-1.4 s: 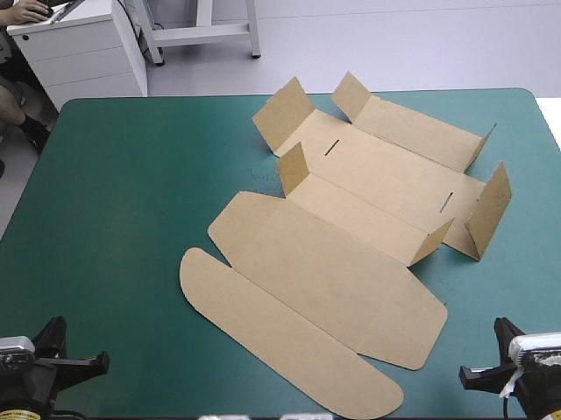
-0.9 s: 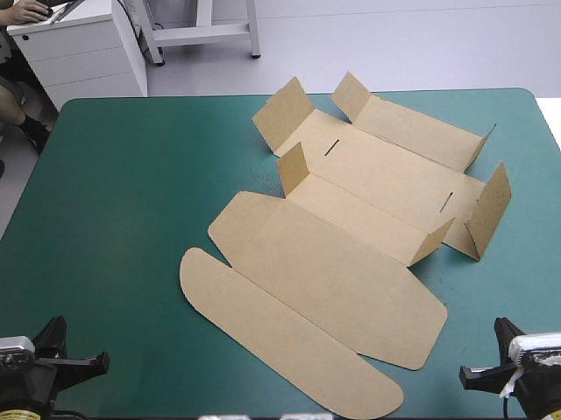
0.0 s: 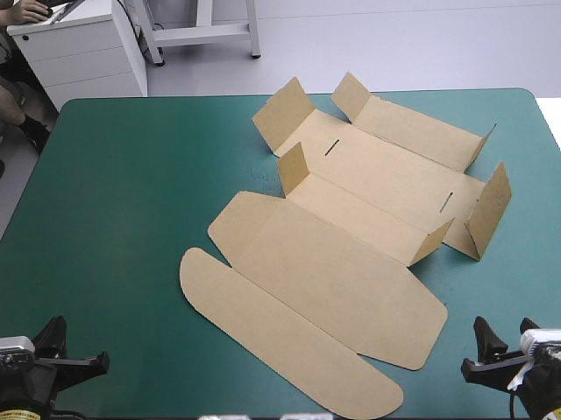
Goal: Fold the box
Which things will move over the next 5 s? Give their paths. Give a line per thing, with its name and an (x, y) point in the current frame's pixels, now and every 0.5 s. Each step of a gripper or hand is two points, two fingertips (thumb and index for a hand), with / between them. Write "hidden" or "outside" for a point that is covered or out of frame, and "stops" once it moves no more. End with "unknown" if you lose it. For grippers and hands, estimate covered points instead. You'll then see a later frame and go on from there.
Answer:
brown cardboard box: (347, 240) (347, 240) (347, 240) (347, 239) (344, 242) (339, 248) (332, 253) (303, 267) (284, 276) stops
right gripper: (479, 318)/(526, 318) (456, 286)/(496, 295) (432, 255)/(466, 271) (420, 237)/(441, 252) (423, 235)/(429, 238) (414, 212)/(419, 211) (385, 190)/(389, 187) (329, 188)/(330, 184) (289, 189)/(289, 184) (286, 203)/(288, 170) (317, 182)/(336, 161)

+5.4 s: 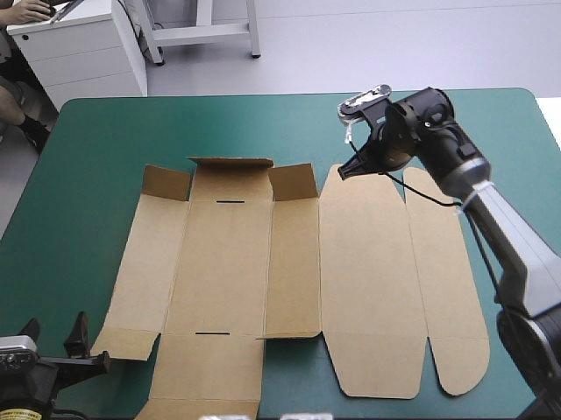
brown cardboard box: (285, 278) (285, 278) (285, 278) (285, 278) (287, 278) (294, 277) (300, 276) (303, 276) (283, 276) (265, 272) (273, 265)
left gripper: (34, 319)/(82, 312) (15, 298)/(90, 291) (28, 255)/(97, 255) (53, 254)/(106, 257) (83, 258)/(121, 262) (120, 271)/(144, 271) (158, 284)/(167, 280) (160, 294)/(165, 292) (134, 285)/(138, 283) (154, 224)/(159, 226) (201, 179)/(205, 184)
right gripper: (356, 169)/(394, 155) (408, 221)/(458, 210) (441, 274)/(515, 263) (452, 287)/(527, 281) (460, 297)/(533, 294) (463, 304)/(532, 299) (466, 310)/(531, 305) (466, 312)/(531, 306) (466, 315)/(531, 307) (461, 323)/(526, 310) (458, 326)/(522, 311)

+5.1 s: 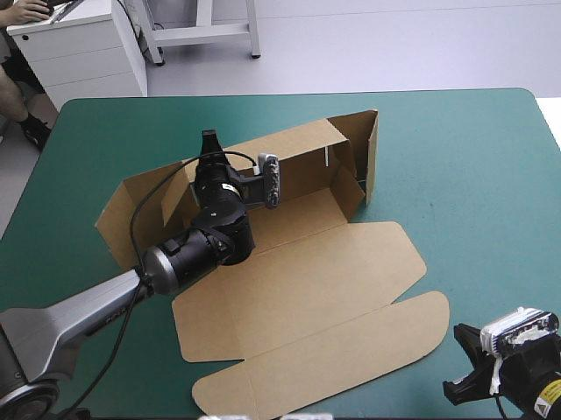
brown cardboard box: (277, 262) (304, 265) (309, 268) stops
left gripper: (209, 175)/(213, 181) (247, 182)/(248, 188) stops
right gripper: (458, 326)/(522, 311) (457, 326)/(522, 311) (452, 329)/(517, 312) (452, 329)/(517, 312) (444, 341)/(478, 329) (444, 330)/(449, 326) (462, 275)/(466, 270) (451, 167)/(455, 161) (446, 122)/(450, 119) (430, 118)/(434, 115) (428, 128)/(431, 124)
human hand: (46, 17)/(50, 10) (47, 16)/(51, 9) (46, 18)/(50, 10) (46, 18)/(50, 10) (46, 18)/(49, 10) (47, 17)/(51, 10) (47, 17)/(51, 10) (47, 17)/(50, 10) (41, 15)/(45, 8) (10, 9)/(20, 1) (9, 6)/(19, 0)

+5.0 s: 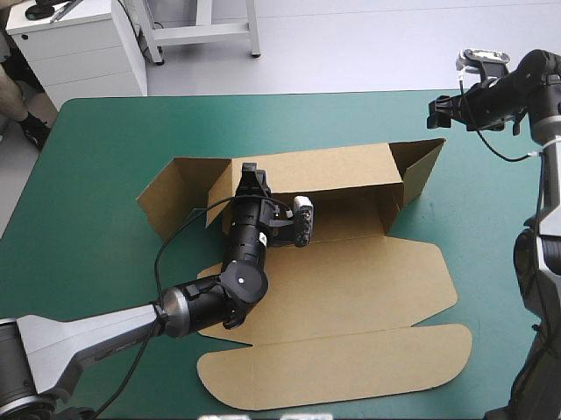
brown cardboard box: (312, 270) (312, 270) (302, 270) (299, 270) (292, 270) stops
left gripper: (251, 182)/(252, 188) (251, 182)/(252, 188) (248, 178)/(249, 184) (245, 174)/(246, 180) (241, 166)/(242, 172) stops
right gripper: (428, 126)/(431, 123) (428, 146)/(431, 143) (422, 167)/(426, 164) (420, 164)/(425, 161) (419, 156)/(424, 153) (420, 153)/(424, 149) (420, 169)/(424, 165) (410, 193)/(413, 188) (393, 209)/(395, 204) (375, 226)/(376, 221) (375, 216)/(378, 211)
human hand: (9, 6)/(19, 0) (10, 8)/(21, 1) (47, 17)/(51, 10) stops

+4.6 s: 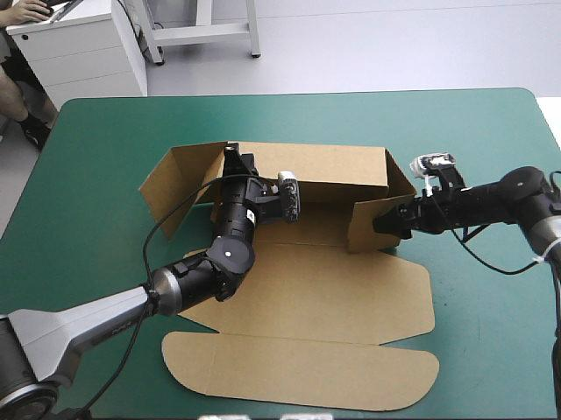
brown cardboard box: (291, 270) (295, 268) (299, 267) (301, 268) (301, 269) (303, 268) (303, 268) (303, 268) (303, 268) (297, 269) (293, 279)
left gripper: (245, 165)/(246, 171) (245, 165)/(246, 171) (245, 165)/(246, 171) (247, 158)/(248, 181) (257, 149)/(255, 195) (288, 191)/(284, 241) (294, 212)/(296, 295) (185, 117)/(212, 139) (114, 162)/(114, 177) (108, 185)/(115, 205) (111, 188)/(118, 208)
right gripper: (373, 228)/(374, 222) (375, 215)/(378, 210) (376, 202)/(382, 197) (376, 197)/(382, 193) (375, 197)/(381, 193) (377, 195)/(383, 191) (376, 195)/(382, 191) (376, 195)/(382, 191) (376, 195)/(382, 191) (375, 192)/(381, 188) (380, 194)/(386, 191)

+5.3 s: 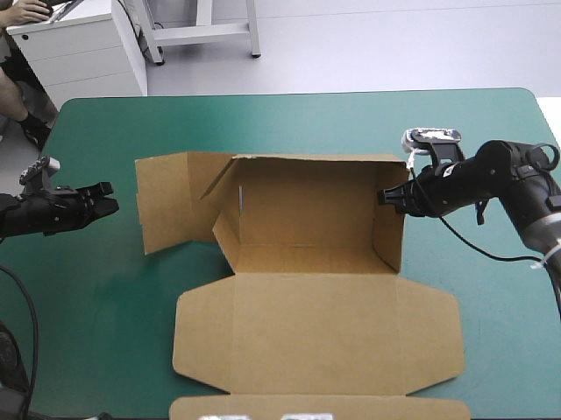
brown cardboard box: (305, 291) (308, 293) (311, 295) (314, 297) (314, 297) (314, 297) (314, 297) (314, 297) (316, 291) (320, 283) (323, 274)
left gripper: (111, 187)/(118, 207) (113, 191)/(120, 208) (114, 194)/(122, 209) (116, 198)/(124, 211) (119, 201)/(125, 210) (122, 203)/(127, 209) stops
right gripper: (393, 207)/(399, 205) (383, 206)/(392, 203) (373, 206)/(386, 202) (364, 206)/(380, 200) (366, 203)/(393, 198) (367, 201)/(406, 195) (367, 205)/(412, 199) (366, 214)/(413, 207) (374, 209)/(412, 203) (387, 199)/(411, 195) (399, 188)/(410, 186)

